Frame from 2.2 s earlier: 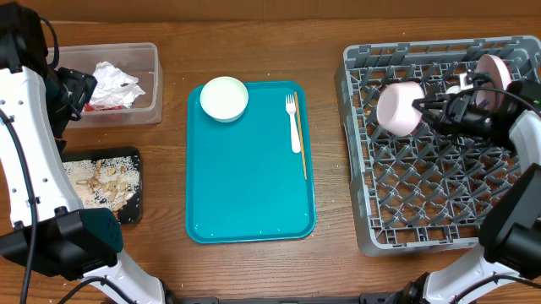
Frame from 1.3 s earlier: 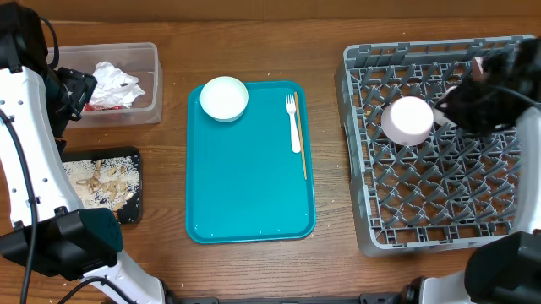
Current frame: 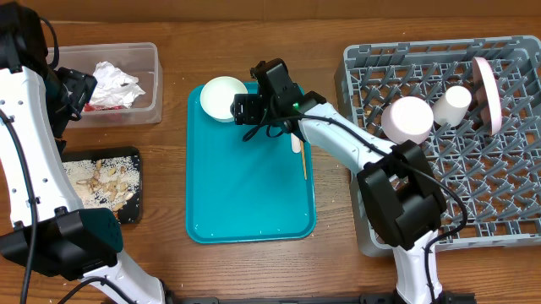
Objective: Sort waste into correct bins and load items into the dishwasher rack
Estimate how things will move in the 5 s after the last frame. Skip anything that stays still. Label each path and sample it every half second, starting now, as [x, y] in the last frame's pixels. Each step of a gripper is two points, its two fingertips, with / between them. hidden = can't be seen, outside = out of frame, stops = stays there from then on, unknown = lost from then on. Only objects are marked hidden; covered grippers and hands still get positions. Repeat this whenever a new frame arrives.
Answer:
white bowl: [224, 99] [227, 101] [243, 127] [249, 131] [249, 131] [249, 131] hidden [251, 135] [264, 128] [367, 102] [401, 115]
robot's right gripper: [233, 109]/[261, 109] [239, 118]/[261, 118] [270, 133]/[289, 134] [241, 116]/[266, 111] [221, 147]/[242, 135] [226, 145]/[239, 138] [227, 151]/[239, 143] [231, 150]/[234, 148] [241, 135]/[241, 135] [343, 82]/[343, 82] [447, 85]/[447, 85]

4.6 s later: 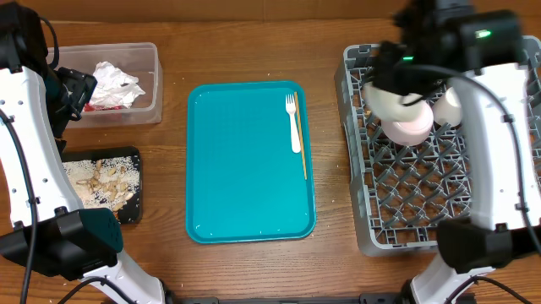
white bowl: [392, 95] [403, 119] [413, 144] [408, 150] [412, 159] [424, 180] [427, 186] stops
robot's right gripper: [373, 82]/[373, 82] [454, 97]/[454, 97] [417, 138]/[417, 138] [410, 146]/[410, 146] [424, 150]/[424, 151] [458, 154]/[464, 163] [450, 167]/[455, 174] [421, 177]/[425, 180] [451, 178]/[455, 181] [396, 143]/[410, 153] [280, 123]/[317, 121]

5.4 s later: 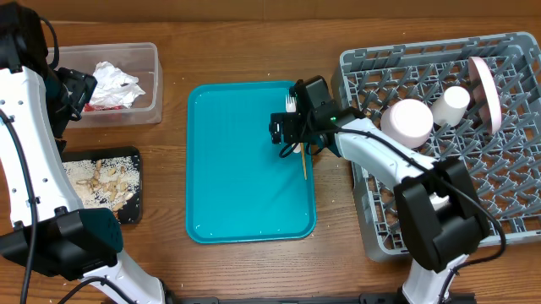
white plastic fork: [293, 123] [293, 123] hidden hidden hidden hidden [282, 129] [278, 135] [261, 152] [246, 163] [243, 165]
robot's right gripper: [271, 128]/[306, 126] [264, 136]/[298, 130] [265, 138]/[298, 131] [272, 136]/[297, 132] [274, 134]/[292, 131] [283, 133]/[287, 133] [271, 139]/[272, 139] [290, 117]/[291, 117] [342, 100]/[342, 100] [290, 119]/[327, 124] [223, 138]/[260, 139]

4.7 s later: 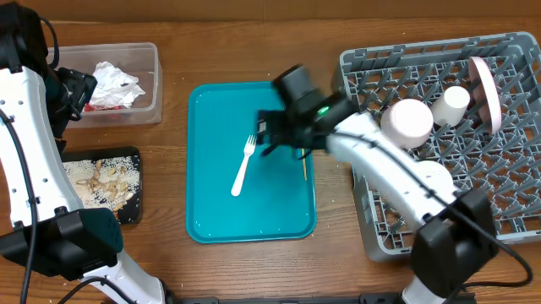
white plastic fork: [243, 165] [243, 165] [244, 166] [249, 168] [255, 172] [258, 175] [260, 177] [264, 179] [275, 175] [315, 149] [355, 115]
robot's right gripper: [257, 134]/[296, 136] [229, 147]/[263, 151] [235, 162]/[263, 167] [244, 162]/[269, 166] [262, 166]/[287, 169] [251, 178]/[272, 187] [253, 181]/[269, 190] [265, 174]/[275, 179] [271, 173]/[273, 174] [318, 137]/[321, 138] [381, 82]/[384, 82]

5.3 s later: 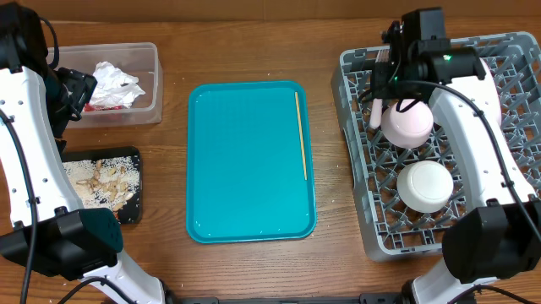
white plastic fork: [379, 95] [367, 141] [365, 144] hidden hidden hidden hidden hidden hidden [364, 145] [364, 145]
wooden chopstick: [301, 136] [301, 136] [301, 136] [301, 136] [301, 136] [301, 136] [296, 137] [287, 139] [285, 140] [352, 95] [389, 88]
robot's right gripper: [373, 86]/[384, 85] [352, 98]/[386, 97] [276, 107]/[312, 105] [268, 135]/[299, 133] [270, 127]/[301, 125] [273, 130]/[304, 128] [274, 135]/[299, 133] [287, 137]/[288, 137] [288, 134]/[288, 134] [376, 81]/[377, 81] [373, 94]/[383, 94]

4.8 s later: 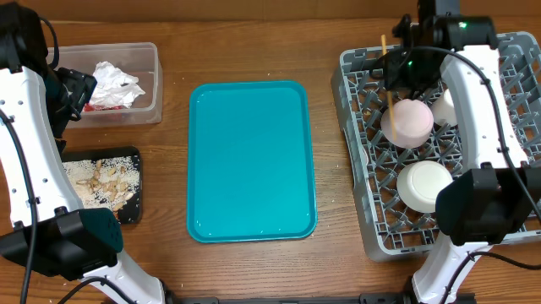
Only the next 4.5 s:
robot's right gripper: [385, 85]/[388, 85] [365, 99]/[383, 99] [364, 108]/[386, 112] [369, 144]/[392, 147] [359, 171]/[400, 177] [358, 171]/[400, 177] [362, 171]/[404, 176] [381, 185]/[426, 184] [394, 191]/[441, 190] [381, 175]/[426, 165]

